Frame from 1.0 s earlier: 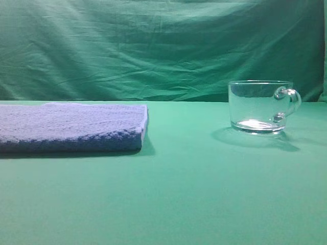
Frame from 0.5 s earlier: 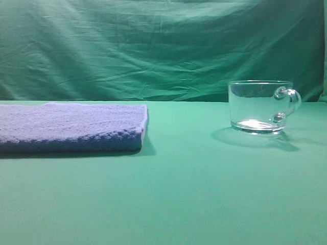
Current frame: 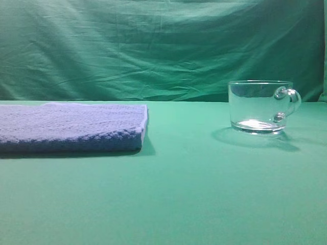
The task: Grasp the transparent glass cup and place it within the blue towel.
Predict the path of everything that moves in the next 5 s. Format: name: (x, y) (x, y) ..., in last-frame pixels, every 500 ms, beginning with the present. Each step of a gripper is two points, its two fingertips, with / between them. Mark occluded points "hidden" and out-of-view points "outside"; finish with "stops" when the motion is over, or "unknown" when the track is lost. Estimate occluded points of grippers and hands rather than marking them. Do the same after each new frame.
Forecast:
transparent glass cup: (263, 107) (263, 107) (263, 107) (263, 107) (263, 107) (262, 107) (260, 106) (258, 106) (173, 64) (60, 69) (33, 92)
black robot gripper: outside outside outside outside outside outside outside (283, 109)/(295, 108) (194, 65)/(205, 63) (77, 72)/(89, 71) (39, 97)/(71, 93)

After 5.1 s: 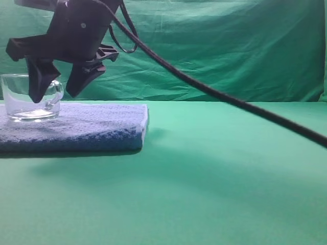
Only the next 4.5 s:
black robot gripper: (36, 102)/(72, 96) (68, 11)/(79, 12) outside outside outside outside outside outside outside outside

